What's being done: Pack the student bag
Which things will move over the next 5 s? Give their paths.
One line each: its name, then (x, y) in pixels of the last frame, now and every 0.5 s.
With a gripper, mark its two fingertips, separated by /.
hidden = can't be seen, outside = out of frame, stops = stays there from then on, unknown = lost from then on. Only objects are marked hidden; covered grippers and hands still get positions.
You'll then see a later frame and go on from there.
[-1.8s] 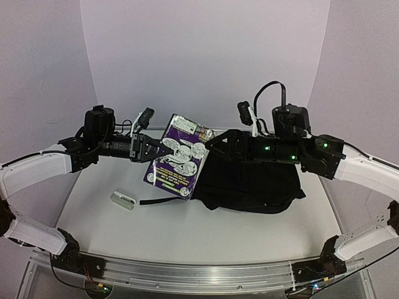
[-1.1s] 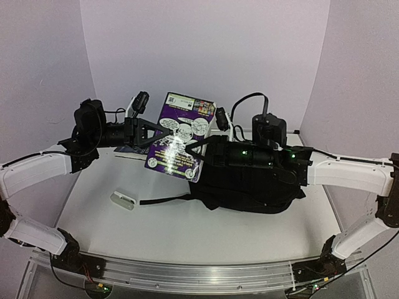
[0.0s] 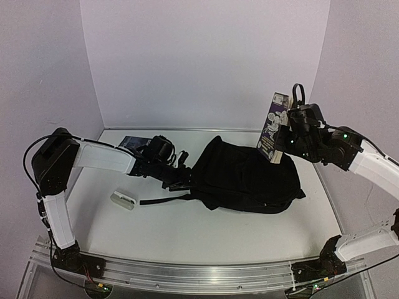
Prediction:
purple paperback book: (275, 128) (276, 128) (278, 131) (283, 138) (289, 143) (295, 147) (289, 153) (264, 163) (238, 170) hidden (219, 172)
black backpack: (244, 178) (245, 178) (209, 178) stops
robot's left gripper: (190, 188)/(199, 185) (198, 186)/(199, 186) (160, 182)/(162, 180) (163, 160)/(184, 163) (231, 183)/(253, 194) (234, 185)/(252, 199) (243, 182)/(245, 183) (234, 154)/(234, 154) (239, 162)/(239, 162) (238, 162)/(238, 162) (196, 166)/(200, 166)
robot's right gripper: (278, 136)/(281, 137) (279, 137)/(282, 138) (281, 140)/(284, 142) (283, 146)/(287, 147) (293, 156)/(296, 157) (297, 155)/(300, 156) (291, 160)/(294, 162) (269, 174)/(271, 176) (235, 175)/(237, 177) (217, 166)/(222, 171) (236, 156)/(251, 167)

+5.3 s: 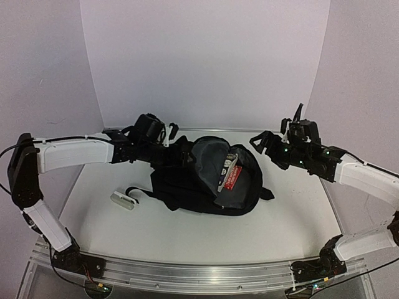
dark blue Nineteen Eighty-Four book: hidden hidden (139, 148) (139, 148) (140, 148) (142, 147) (145, 146) (143, 150) (123, 148) (149, 149) (170, 152)
robot's left gripper: (174, 163)/(195, 161) (107, 146)/(123, 132) (109, 160)/(117, 149) (113, 154)/(118, 147) (115, 152)/(120, 144) (117, 146)/(121, 139) (120, 146)/(122, 143) (120, 143)/(121, 142) (112, 126)/(113, 125) (131, 119)/(131, 118) (154, 115)/(154, 114)
robot's right gripper: (252, 142)/(268, 154) (227, 142)/(247, 151) (219, 146)/(240, 153) (219, 145)/(240, 152) (220, 147)/(241, 154) (220, 149)/(241, 155) (220, 152)/(241, 158) (221, 154)/(243, 160) (221, 152)/(243, 159) (206, 145)/(225, 150) (195, 155)/(211, 158)

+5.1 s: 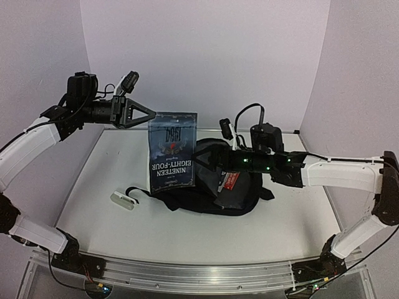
purple paperback book: (221, 171) (221, 171) (221, 171) (221, 171) hidden (221, 171) (220, 171) (216, 170) (203, 174) stops
black backpack: (208, 177) (208, 177) (208, 177) (208, 177) (208, 177) (208, 177) (208, 176) (204, 173) (199, 174) stops
dark blue Nineteen Eighty-Four book: (172, 152) (173, 149) (176, 152) (187, 154) (231, 147) (280, 141) (271, 156) (259, 166) (234, 162) (221, 174) (211, 167)
red book: (230, 177) (230, 177) (230, 177) (230, 177) (230, 177) (230, 177) (230, 177) (228, 177) (219, 185) stops
robot's left gripper: (154, 114)/(154, 114) (154, 111)/(154, 110) (154, 110)/(154, 110) (158, 113)/(158, 112) (159, 132)/(168, 126) (172, 163)/(186, 154) (192, 170)/(196, 167) (197, 135)/(197, 135) (197, 134)/(197, 134) (197, 133)/(197, 133) (193, 136)/(193, 136)
robot's right gripper: (193, 158)/(208, 160) (183, 165)/(194, 165) (187, 155)/(189, 155) (186, 153)/(187, 154) (237, 143)/(240, 143) (287, 136)/(290, 138) (277, 151)/(280, 153) (265, 162)/(267, 164) (237, 160)/(239, 162) (226, 175)/(227, 177) (213, 162)/(214, 164)

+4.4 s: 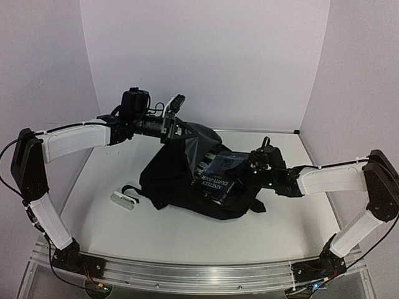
black backpack: (199, 174) (198, 174) (197, 174) (195, 174) (194, 174) (195, 176) (195, 180) (195, 182) (195, 182) (194, 182) (190, 189)
dark blue Nineteen Eighty-Four book: (223, 175) (213, 169) (205, 165) (203, 171) (200, 170) (199, 171) (200, 173) hidden hidden hidden hidden
robot's left gripper: (197, 133)/(197, 133) (194, 135)/(194, 135) (192, 134)/(192, 134) (191, 135)/(191, 135) (189, 135)/(189, 135) (189, 140)/(189, 140) (229, 177)/(235, 181) (205, 158)/(218, 164) (141, 155)/(161, 153) (156, 165)/(158, 165) (160, 158)/(160, 158)
robot's right gripper: (227, 174)/(229, 176) (216, 165)/(217, 167) (201, 154)/(202, 156) (207, 173)/(208, 175) (200, 171)/(202, 173) (213, 152)/(228, 164) (258, 142)/(277, 157) (254, 152)/(273, 164) (241, 170)/(256, 177) (242, 185)/(242, 185) (223, 220)/(223, 220)

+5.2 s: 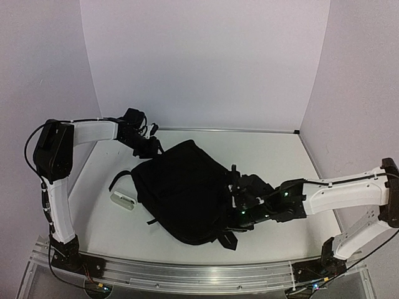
robot's left gripper: (156, 157)/(164, 155) (168, 142)/(183, 146) (193, 169)/(207, 181) (197, 172)/(204, 178) (201, 176)/(202, 176) (201, 176)/(201, 177) (198, 176)/(199, 177) (205, 180)/(206, 180) (191, 178)/(191, 178) stops
robot's right gripper: (211, 223)/(221, 224) (237, 164)/(250, 170) (233, 168)/(242, 171) (227, 171)/(234, 173) (229, 174)/(235, 175) (224, 176)/(229, 177) (226, 172)/(226, 172) (236, 178)/(236, 178) (241, 174)/(250, 179) (222, 173)/(232, 174) (208, 182)/(216, 179)

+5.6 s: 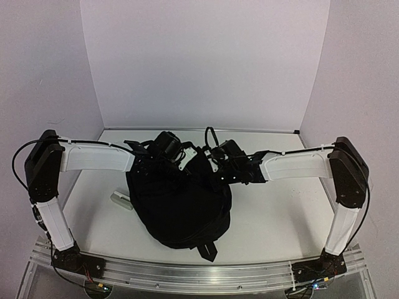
black backpack: (180, 194) (180, 194) (180, 194) (182, 193) (190, 187) (195, 183) stops
robot's left gripper: (188, 179)/(189, 180) (187, 178)/(188, 178) (188, 177)/(188, 177) (199, 172)/(199, 172) (206, 163)/(207, 164) (193, 149)/(206, 151) (222, 167)/(229, 166) (233, 173)/(239, 172) (234, 175)/(240, 173) (236, 172)/(242, 170) (213, 172)/(223, 171)
robot's right gripper: (208, 180)/(211, 178) (219, 172)/(219, 172) (227, 182)/(227, 182) (229, 195)/(229, 195) (239, 186)/(239, 186) (248, 167)/(248, 167) (249, 174)/(249, 174) (250, 180)/(250, 180) (227, 199)/(227, 199) (225, 200)/(225, 200) (227, 195)/(231, 196)

